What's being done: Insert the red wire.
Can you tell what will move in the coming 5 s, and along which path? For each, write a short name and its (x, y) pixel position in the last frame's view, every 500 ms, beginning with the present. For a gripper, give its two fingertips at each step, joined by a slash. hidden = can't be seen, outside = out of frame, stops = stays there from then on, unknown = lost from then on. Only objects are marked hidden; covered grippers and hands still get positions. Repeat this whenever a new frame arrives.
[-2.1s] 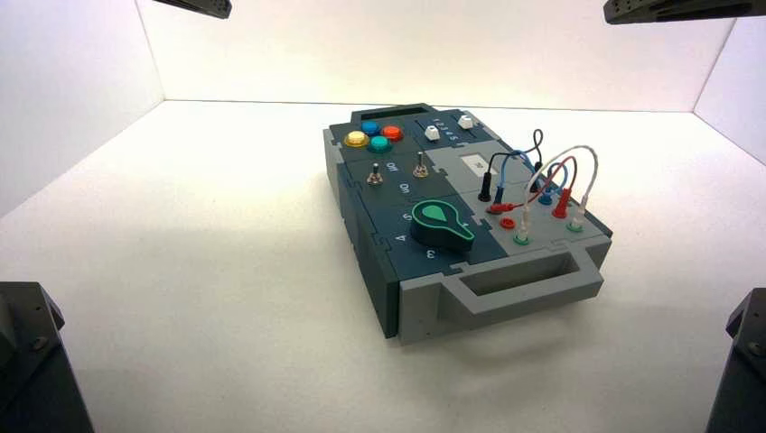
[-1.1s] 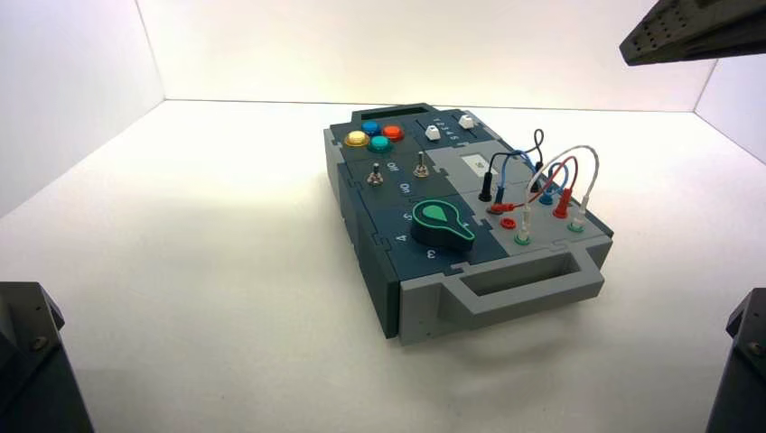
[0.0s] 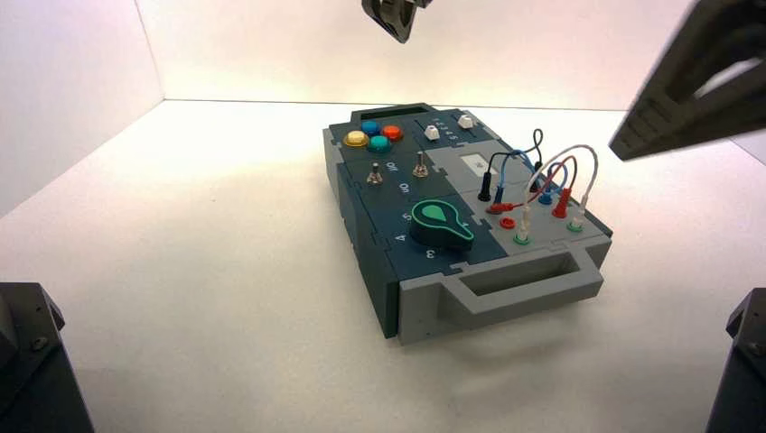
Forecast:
grey and blue control box: (457, 219) (457, 219) (457, 219) (457, 219) (457, 219) (457, 219) (457, 219) (457, 219) (456, 217) (451, 211) (446, 205)
left gripper: (401, 43)/(406, 41) (412, 59)/(417, 56) (424, 74)/(429, 72) (431, 90)/(436, 87) (430, 103)/(435, 100) (428, 106)/(433, 104) (426, 107)/(431, 104) (426, 108)/(431, 105) (413, 109)/(418, 106) (397, 110)/(402, 107) (386, 112)/(391, 109)
right gripper: (609, 146)/(622, 160) (553, 191)/(566, 202) (498, 235)/(510, 243) (457, 275)/(468, 281) (443, 308)/(452, 313) (443, 335)/(451, 340) (441, 340)/(448, 344) (436, 334)/(443, 339) (445, 328)/(452, 333) (467, 314)/(475, 319) (486, 300)/(493, 304)

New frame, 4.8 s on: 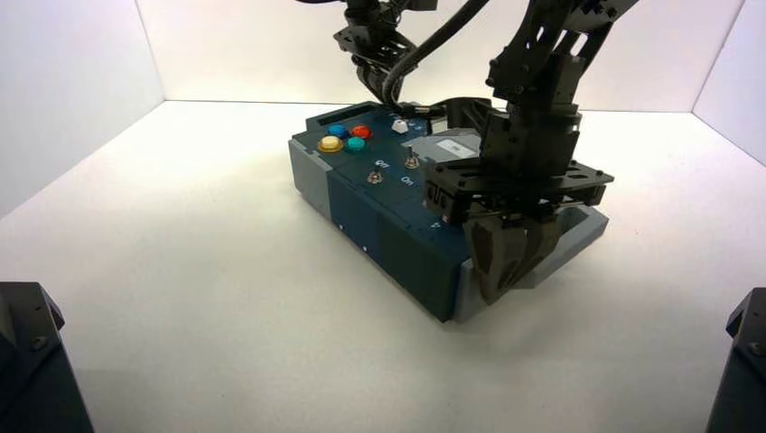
grey and blue control box: (448, 206) (444, 205) (439, 203) (433, 201) (431, 198) stops
left gripper: (389, 111)/(394, 109) (382, 112)/(387, 110) (376, 116)/(381, 114) (371, 119)/(376, 118) (384, 124)/(389, 123) (385, 128)/(390, 126) (383, 127)/(388, 126) (395, 69)/(400, 67) outside outside outside
right gripper: (485, 299)/(492, 304) (487, 300)/(494, 305) (493, 298)/(500, 303) (499, 296)/(506, 301) (518, 288)/(525, 293) (534, 273)/(542, 277) (533, 215)/(541, 218) (526, 154)/(533, 158) (522, 135)/(536, 136) (510, 139)/(530, 142) (517, 165)/(537, 167)

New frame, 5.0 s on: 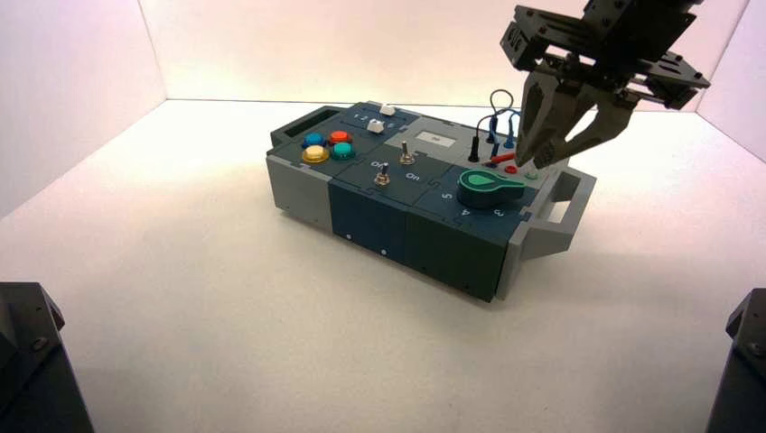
left gripper: outside outside outside outside (346, 1)/(349, 0) (347, 2)/(351, 1) (347, 4)/(353, 2) (348, 9)/(355, 5) (348, 14)/(356, 10) stops
right gripper: (517, 165)/(537, 167) (514, 169)/(535, 172) (510, 176)/(530, 179) (511, 176)/(531, 179) (511, 173)/(530, 176) (506, 170)/(525, 174) (509, 172)/(527, 175) (506, 170)/(525, 173) (501, 167)/(520, 169) (491, 155)/(512, 156) (490, 159)/(512, 159)

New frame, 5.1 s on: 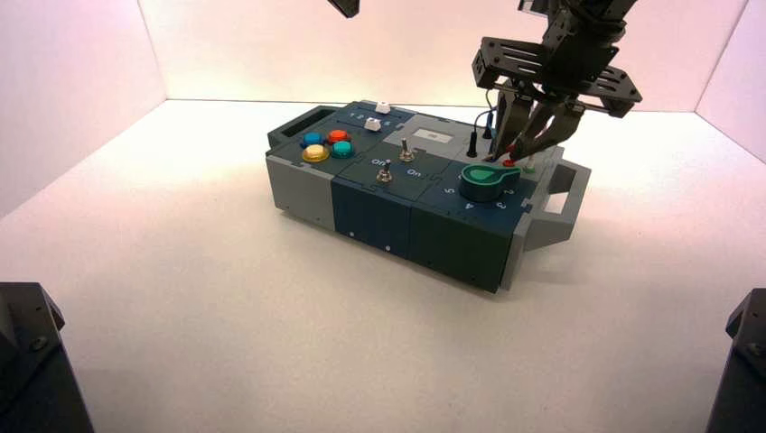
red wire with plugs: (512, 135) (512, 136) (512, 136) (511, 135) (509, 133) (507, 130) hidden hidden hidden (514, 110) (515, 111)
left gripper: (348, 18)/(357, 14) (348, 18)/(357, 14) (349, 18)/(358, 14) (349, 18)/(358, 14) (351, 24)/(359, 20) (351, 24)/(359, 20) (351, 26)/(359, 22) (351, 29)/(359, 25) stops
right gripper: (491, 160)/(512, 160) (499, 160)/(518, 161) (497, 165)/(515, 166) (490, 160)/(510, 159) (487, 157)/(507, 154) (486, 152)/(505, 150) (487, 149)/(503, 147) (489, 147)/(501, 146) (492, 146)/(502, 144) (502, 117)/(510, 115) (504, 117)/(512, 116)

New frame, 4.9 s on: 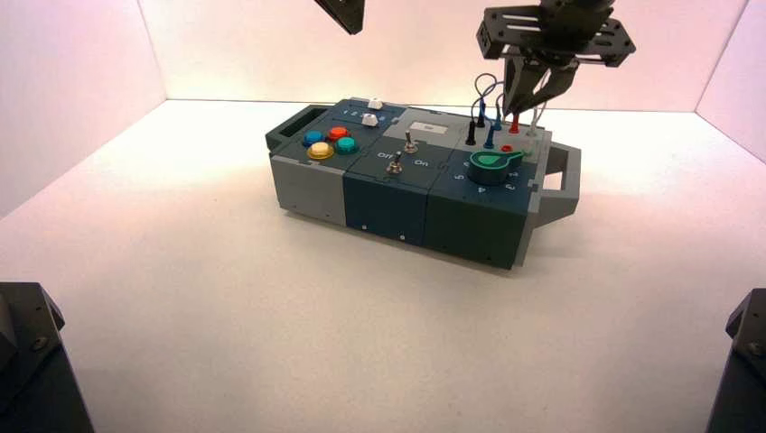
red wire with plugs: (515, 110) (515, 113) (516, 116) (516, 120) (522, 121) (529, 123) stops
right gripper: (504, 116)/(512, 115) (506, 121)/(513, 120) (509, 126)/(515, 126) (521, 124)/(527, 124) (529, 115)/(535, 115) (525, 114)/(531, 114) (540, 78)/(550, 76) (539, 60)/(553, 59) (518, 86)/(530, 83) (513, 89)/(525, 87) (523, 92)/(535, 90)

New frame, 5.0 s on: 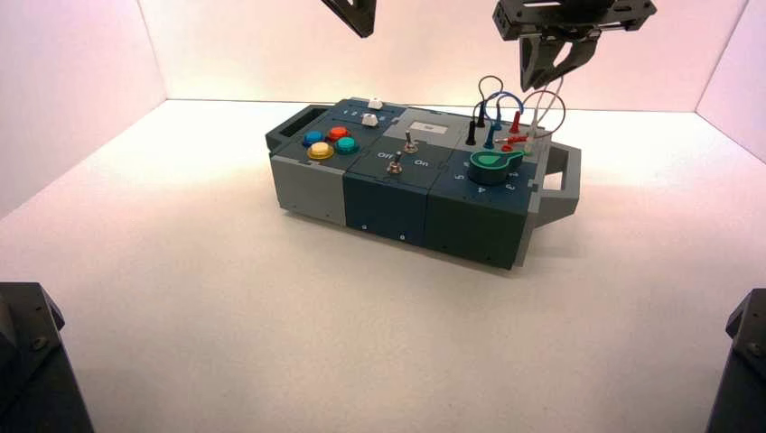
red wire with plugs: (529, 122) (529, 122) (528, 122) (529, 121) (530, 120) (528, 116) (524, 111) (522, 106) (518, 105) (515, 106) (513, 111)
right gripper: (523, 92)/(535, 90) (531, 94)/(541, 92) (533, 105)/(540, 104) (541, 111)/(546, 110) (554, 110)/(559, 109) (546, 101)/(551, 100) (533, 90)/(538, 89) (522, 81)/(527, 80) (512, 78)/(516, 77) (506, 80)/(511, 79) (506, 86)/(511, 85)

